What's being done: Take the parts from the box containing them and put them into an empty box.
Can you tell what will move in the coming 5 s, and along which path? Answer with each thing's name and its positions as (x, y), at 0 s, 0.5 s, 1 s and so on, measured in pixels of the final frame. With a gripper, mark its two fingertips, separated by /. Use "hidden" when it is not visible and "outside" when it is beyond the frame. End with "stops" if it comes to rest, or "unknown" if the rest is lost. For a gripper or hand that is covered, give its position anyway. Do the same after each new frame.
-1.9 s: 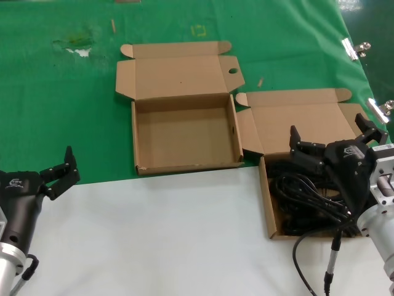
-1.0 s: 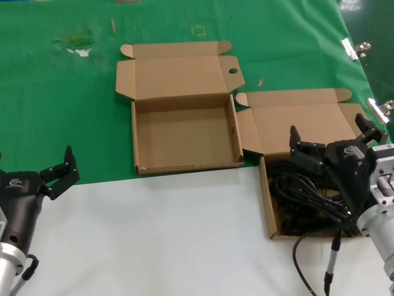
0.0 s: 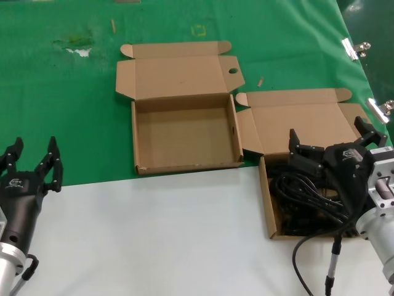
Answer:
robot's left gripper: (19, 139)/(52, 139) (29, 138)/(43, 137) (34, 137)/(38, 137) stops
robot's right gripper: (292, 132)/(355, 120) (292, 136)/(354, 114) (279, 148)/(331, 106) (286, 175)/(324, 121) (311, 210)/(336, 151) (328, 229)/(347, 171) (328, 229)/(345, 173) (325, 227)/(339, 176) (322, 220)/(332, 187) (321, 212)/(325, 198) (323, 204)/(325, 198)

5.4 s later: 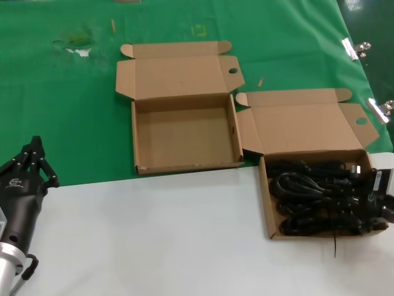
bundled black power cord: (316, 193) (315, 171) (300, 142) (267, 122) (228, 117) (201, 116) (190, 122) (189, 129) (192, 133) (193, 136) (192, 138)
robot's right gripper: (326, 199)/(327, 194) (325, 177)/(326, 171) (308, 146)/(309, 140) (270, 125)/(271, 119) (229, 119)/(229, 114) (202, 121)/(202, 116) (190, 127)/(190, 122) (191, 134)/(190, 129) (194, 136)/(194, 131) (197, 138)/(196, 132) (200, 133)/(200, 118)

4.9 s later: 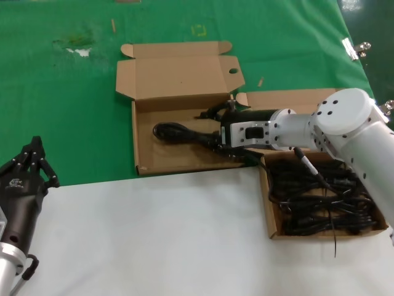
robot's left gripper: (34, 137)/(38, 137) (34, 137)/(38, 137) (34, 137)/(38, 137) (34, 137)/(38, 137) (32, 137)/(40, 137) (25, 138)/(46, 138) (9, 142)/(59, 142) outside/(67, 146) stops
robot's right gripper: (198, 135)/(197, 123) (211, 132)/(217, 101) (229, 116)/(258, 71) (248, 121)/(289, 77) (247, 121)/(292, 79) (250, 119)/(300, 82) (257, 119)/(312, 89) (270, 121)/(329, 98) (287, 126)/(349, 111) (296, 129)/(359, 119) (296, 129)/(359, 119)

